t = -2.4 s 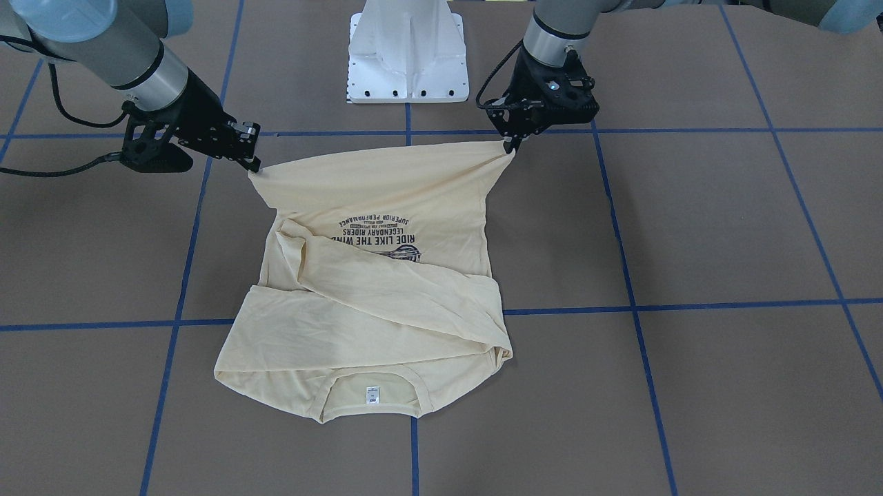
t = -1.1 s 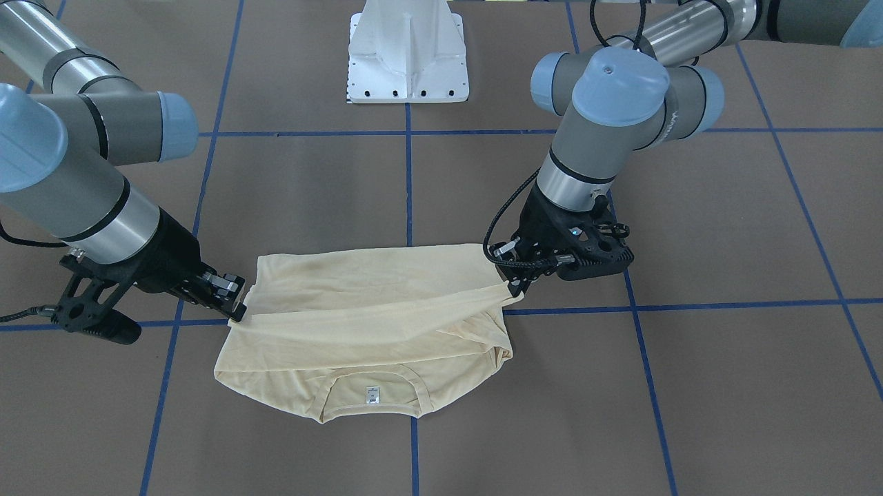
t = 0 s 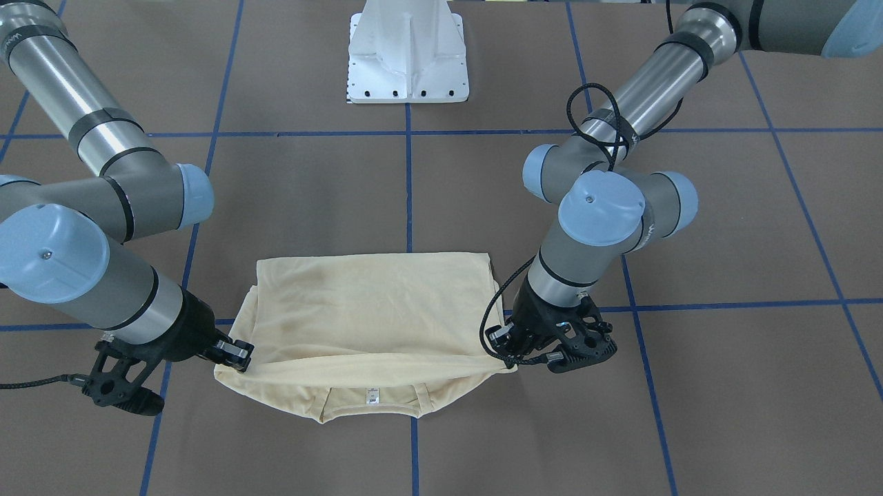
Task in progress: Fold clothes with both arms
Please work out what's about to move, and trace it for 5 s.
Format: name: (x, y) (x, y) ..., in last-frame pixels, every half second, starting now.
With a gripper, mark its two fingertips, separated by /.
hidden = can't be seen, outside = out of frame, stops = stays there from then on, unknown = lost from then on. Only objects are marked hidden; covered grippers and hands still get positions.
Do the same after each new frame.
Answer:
robot's left gripper: (510, 364)/(508, 364) (497, 362)/(495, 363) (503, 365)/(502, 365) (513, 374)/(512, 374) (516, 379)/(514, 379) (521, 385)/(519, 386) (512, 388)/(510, 389) (514, 383)/(498, 387) (531, 374)/(484, 387) (526, 367)/(477, 381) (525, 365)/(475, 378)
robot's right gripper: (245, 364)/(245, 364) (255, 364)/(254, 364) (248, 368)/(247, 368) (235, 379)/(235, 378) (240, 394)/(240, 394) (241, 398)/(241, 398) (254, 394)/(253, 394) (253, 396)/(251, 396) (264, 392)/(224, 386) (261, 331)/(211, 329) (273, 287)/(228, 285)

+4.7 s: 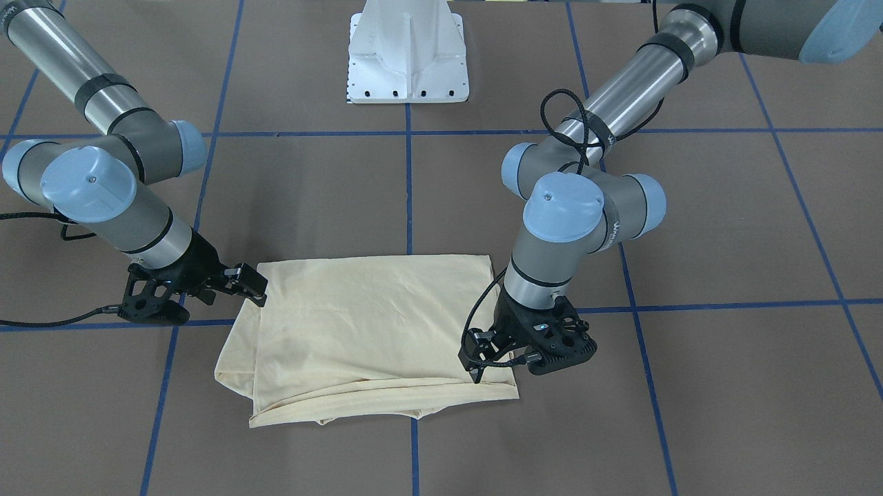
cream T-shirt: (371, 336) (371, 336) (369, 335) (366, 334) (360, 325) (336, 282) (313, 239) (303, 210) (307, 193) (310, 182) (310, 182)
robot's left gripper: (525, 365)/(475, 379) (527, 364)/(477, 378) (529, 364)/(480, 378) (529, 364)/(479, 377) (529, 364)/(479, 378) (526, 363)/(477, 376) (525, 360)/(475, 373) (530, 354)/(481, 366) (531, 346)/(482, 356) (513, 291)/(466, 294) (454, 208)/(413, 210)
robot's right gripper: (263, 303)/(215, 301) (282, 280)/(237, 278) (287, 275)/(248, 274) (283, 275)/(259, 274) (274, 272)/(270, 271) (252, 229)/(249, 229) (242, 152)/(239, 152) (277, 85)/(274, 85) (296, 83)/(275, 78) (306, 127)/(264, 119) (294, 174)/(249, 169)

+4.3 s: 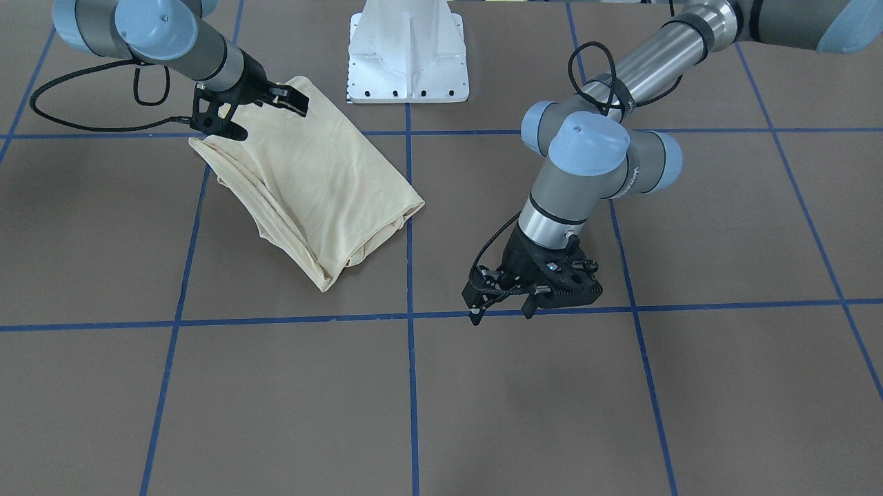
robot's left gripper: (523, 317)/(474, 322) (473, 231)/(430, 232) (436, 187)/(396, 190) (424, 192)/(386, 195) (423, 196)/(387, 199) (423, 198)/(389, 200) stops
robot's right gripper: (303, 112)/(267, 104) (302, 162)/(259, 156) (279, 186)/(232, 184) stops

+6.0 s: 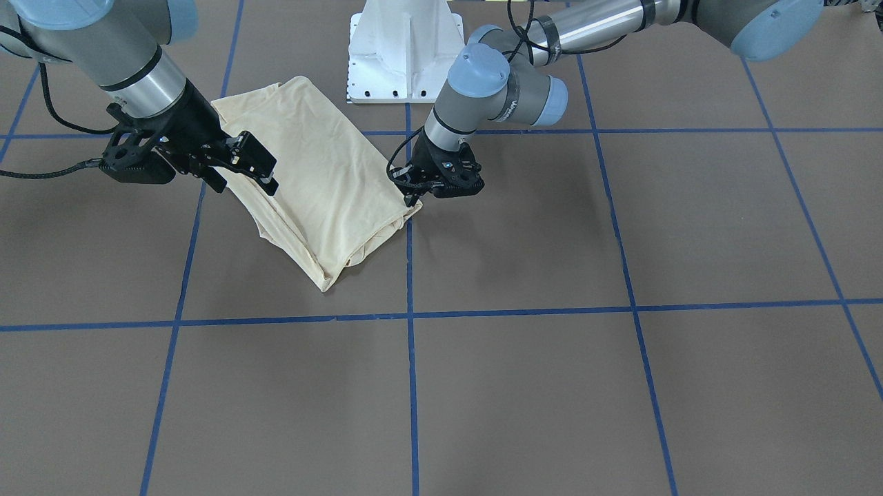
cream T-shirt: (310, 182) (319, 189) (328, 196) (337, 203) (357, 228) (376, 251) (385, 267) stops
robot's left gripper: (407, 205)/(407, 205) (414, 213)/(413, 213) (422, 225)/(422, 225) (427, 253)/(427, 253) (446, 293)/(446, 293) (460, 329)/(460, 329) (459, 358)/(459, 358) (461, 366)/(460, 367) (483, 358)/(448, 361) (516, 277)/(468, 272) (521, 234)/(474, 223)
robot's right gripper: (273, 191)/(226, 189) (273, 191)/(225, 189) (272, 191)/(225, 189) (272, 192)/(224, 189) (272, 193)/(224, 190) (272, 193)/(224, 190) (270, 193)/(222, 190) (270, 194)/(223, 191) (287, 189)/(239, 187) (302, 184)/(255, 182) (305, 181)/(257, 181)

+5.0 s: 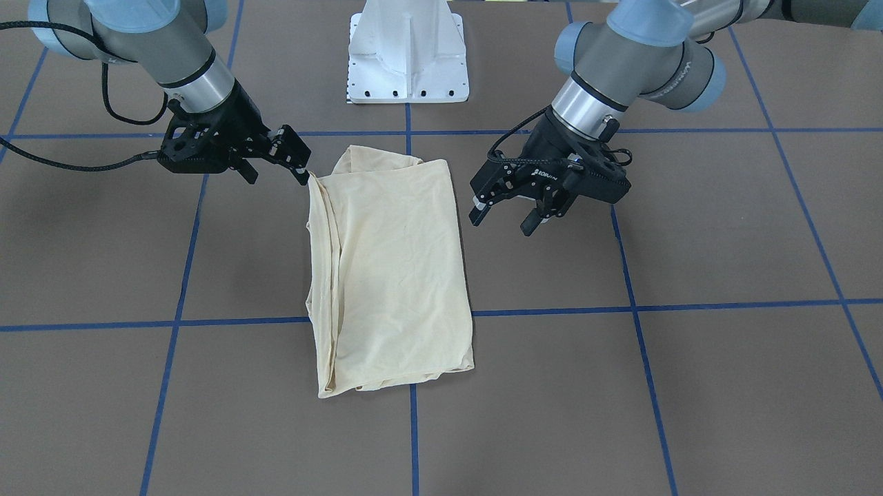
robot's left gripper: (521, 234)/(474, 223) (527, 229)/(482, 221) (504, 189)/(466, 189) (467, 172)/(434, 180) (459, 180)/(426, 190) (454, 173)/(422, 182) (450, 167)/(419, 175) (446, 167)/(418, 174) (429, 171)/(426, 172) (423, 164)/(422, 164) (421, 161)/(421, 161)

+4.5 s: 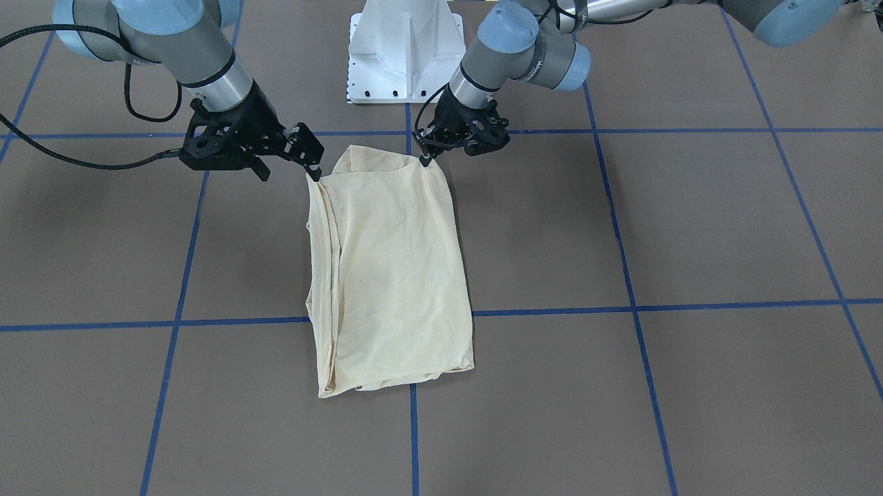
robot's right gripper: (317, 178)/(270, 178) (317, 178)/(270, 177) (326, 173)/(280, 172) (338, 166)/(293, 164) (344, 177)/(302, 171) (345, 180)/(303, 172) (341, 183)/(300, 173) (345, 188)/(304, 178) stops

